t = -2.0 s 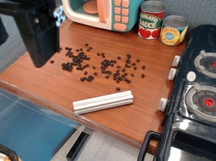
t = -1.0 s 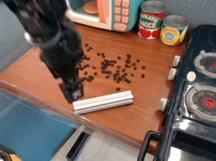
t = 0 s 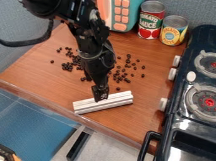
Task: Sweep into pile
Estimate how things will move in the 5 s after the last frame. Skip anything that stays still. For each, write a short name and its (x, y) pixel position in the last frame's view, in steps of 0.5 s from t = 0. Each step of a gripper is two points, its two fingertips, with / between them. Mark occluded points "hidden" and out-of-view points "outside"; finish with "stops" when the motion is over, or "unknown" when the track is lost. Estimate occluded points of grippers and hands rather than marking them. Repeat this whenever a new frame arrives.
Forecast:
silver aluminum bar: (103, 103) (103, 103) (103, 103) (103, 103) (103, 103) (103, 103) (103, 103) (103, 103) (102, 101) (119, 88) (134, 80)
black robot gripper: (98, 102)/(88, 81) (101, 106)/(92, 84) (103, 106)/(94, 84) (103, 106)/(94, 84) (103, 106)/(94, 84) (104, 107)/(95, 85) (107, 108)/(99, 87) (103, 109)/(95, 93) (102, 107)/(96, 96) (121, 92)/(113, 84) (141, 82)/(129, 76)

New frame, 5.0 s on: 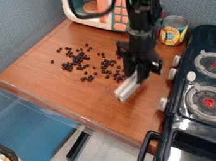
silver aluminum bar: (134, 80) (144, 87) (145, 85) (135, 82) (122, 79) (106, 76) (89, 72) (66, 69) (71, 63) (84, 56) (110, 54)
dark coffee beans: (98, 65) (98, 65) (98, 65) (97, 65) (95, 65) (90, 64) (82, 62) (70, 60) (67, 59) stops
black robot gripper: (141, 82)/(129, 76) (149, 91)/(137, 85) (151, 89)/(138, 84) (139, 84)/(127, 80) (126, 81)/(115, 78) (109, 77)/(99, 74) (92, 73)/(82, 71) (69, 69)/(58, 68) (74, 63)/(63, 62) (86, 56)/(75, 55) (114, 55)/(102, 55)

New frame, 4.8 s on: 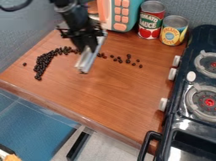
silver aluminum bar: (91, 51) (133, 58) (154, 65) (154, 65) (137, 60) (120, 55) (101, 54) (80, 55) (60, 55) (57, 57) (68, 48)
dark coffee beans: (66, 59) (66, 59) (66, 59) (66, 59) (65, 59) (63, 59) (59, 59) (54, 60) (49, 61) stops
black robot gripper: (93, 51)/(82, 51) (139, 60)/(126, 60) (161, 68)/(148, 67) (160, 68)/(148, 67) (143, 62)/(131, 62) (125, 57)/(114, 58) (106, 56)/(95, 57) (85, 56)/(74, 57) (64, 56)/(53, 57) (61, 57)/(49, 59) (73, 48)/(61, 50)

